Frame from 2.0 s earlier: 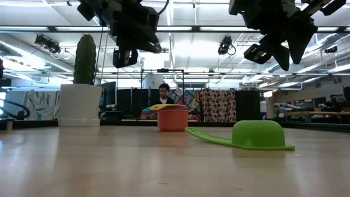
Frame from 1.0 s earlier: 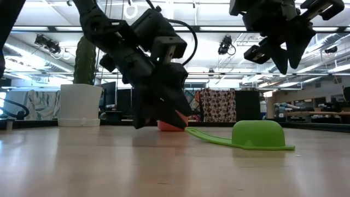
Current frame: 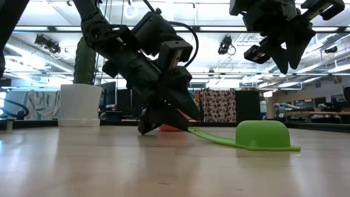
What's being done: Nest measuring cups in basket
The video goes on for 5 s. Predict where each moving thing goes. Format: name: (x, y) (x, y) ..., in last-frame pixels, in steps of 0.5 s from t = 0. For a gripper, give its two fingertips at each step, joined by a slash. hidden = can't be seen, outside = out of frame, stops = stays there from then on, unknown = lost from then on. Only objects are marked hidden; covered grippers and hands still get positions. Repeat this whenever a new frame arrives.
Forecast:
green measuring cup: (254, 137) (254, 137) (254, 134) (255, 131) (256, 128) (248, 115) (227, 65) (172, 61) (168, 67) (165, 73) (173, 80)
robot's left gripper: (193, 134)/(200, 123) (192, 136)/(198, 126) (191, 142)/(197, 133) (187, 149)/(194, 141) (189, 149)/(190, 148) (193, 124)/(193, 124) (184, 68)/(184, 68) (143, 52)/(144, 52) (147, 54)/(147, 54) (152, 50)/(152, 50) (159, 57)/(159, 57)
robot's right gripper: (295, 66)/(286, 71) (293, 69)/(284, 73) (292, 69)/(283, 73) (292, 69)/(283, 73) (290, 70)/(282, 74) (298, 71)/(290, 75) (293, 76)/(289, 78) (261, 67)/(260, 67) (214, 49)/(214, 50) (212, 54)/(212, 55) (211, 56)/(211, 56)

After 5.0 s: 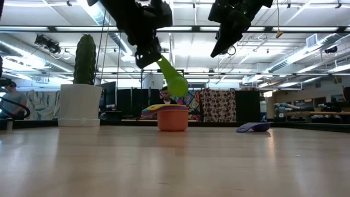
green measuring cup: (173, 80) (174, 90) (189, 96) (188, 102) (188, 108) (188, 108) (188, 108) (189, 108) (191, 108) stops
orange cup with nested colorful measuring cups: (171, 117) (171, 117) (194, 119) stops
robot's left gripper: (159, 57)/(159, 57) (159, 67)/(159, 67) (162, 84)/(162, 87) (162, 81)/(162, 84) (155, 97)/(156, 98) (157, 103)/(157, 103) (164, 115)/(164, 115) (168, 115)/(168, 115) (174, 113)/(174, 113) (180, 108)/(180, 108) (167, 82)/(167, 81)
robot's right gripper: (211, 56)/(211, 56) (212, 57)/(212, 57) (212, 57)/(212, 57) (212, 57)/(212, 57) (216, 58)/(216, 58) (212, 69)/(213, 69) (219, 86)/(219, 86) (222, 96)/(222, 96) (207, 120)/(207, 120) (202, 110)/(202, 110) (235, 90)/(235, 91)

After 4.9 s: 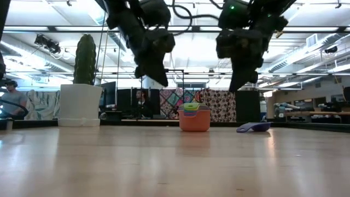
purple measuring cup: (255, 127) (253, 127) (250, 127) (247, 126) (248, 102) (225, 77) (206, 75) (201, 87) (195, 100) (189, 105) (187, 106)
robot's left gripper: (167, 88)/(167, 87) (166, 74)/(166, 74) (165, 75)/(166, 74) (165, 75)/(166, 74) (165, 72)/(165, 72) (157, 47)/(157, 47) (153, 35)/(153, 34) (152, 35)/(153, 34) (152, 36)/(152, 35) (151, 36)/(152, 35) (148, 45)/(149, 45)
robot's right gripper: (231, 91)/(231, 92) (259, 108)/(255, 108) (264, 124)/(259, 123) (260, 133)/(260, 133) (261, 116)/(260, 116) (234, 71)/(233, 71) (203, 79)/(202, 79) (199, 99)/(198, 99) (203, 105)/(198, 105) (201, 90)/(198, 90) (204, 89)/(203, 89)

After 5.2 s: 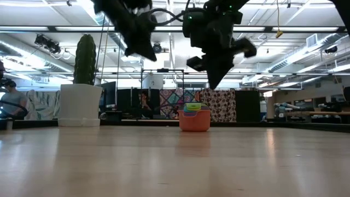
robot's left gripper: (155, 59)/(156, 59) (162, 96)/(162, 96) (163, 105)/(163, 105) (164, 104)/(164, 104) (165, 98)/(165, 98) (164, 98)/(164, 98) (167, 114)/(167, 114) (170, 113)/(170, 113) (175, 110)/(175, 110) (161, 93)/(161, 93) (140, 95)/(140, 95)
robot's right gripper: (212, 88)/(212, 88) (209, 88)/(209, 88) (213, 107)/(212, 107) (206, 108)/(206, 108) (206, 108)/(206, 108) (213, 116)/(213, 116) (204, 117)/(203, 117) (196, 114)/(195, 114) (192, 117)/(192, 117) (210, 116)/(209, 116) (225, 98)/(224, 98)

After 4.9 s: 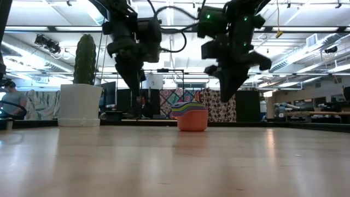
robot's left gripper: (137, 96)/(137, 96) (143, 94)/(142, 94) (164, 86)/(164, 86) (190, 66)/(190, 66) (196, 59)/(196, 58) (190, 66)/(190, 66) (159, 91)/(160, 89) (158, 92)/(159, 88) (171, 85)/(173, 81) (143, 99)/(143, 96) (125, 103)/(124, 101)
robot's right gripper: (225, 103)/(224, 103) (226, 89)/(226, 89) (228, 89)/(227, 89) (232, 90)/(225, 90) (236, 91)/(229, 92) (235, 92)/(229, 93) (234, 93)/(229, 93) (234, 92)/(228, 93) (230, 92)/(224, 92) (230, 92)/(224, 92) (220, 89)/(215, 89)

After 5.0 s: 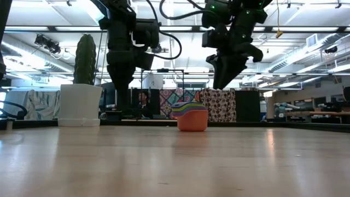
robot's left gripper: (125, 103)/(124, 101) (140, 100)/(140, 99) (174, 84)/(176, 82) (189, 69)/(191, 66) stops
robot's right gripper: (220, 89)/(215, 89) (210, 92)/(203, 91) (207, 103)/(200, 100) (202, 101)/(196, 98) (202, 101)/(196, 98) (201, 100)/(195, 98) (200, 101)/(197, 99) (200, 101)/(196, 99) (200, 101)/(196, 99) (204, 101)/(198, 100) (205, 102)/(195, 98)

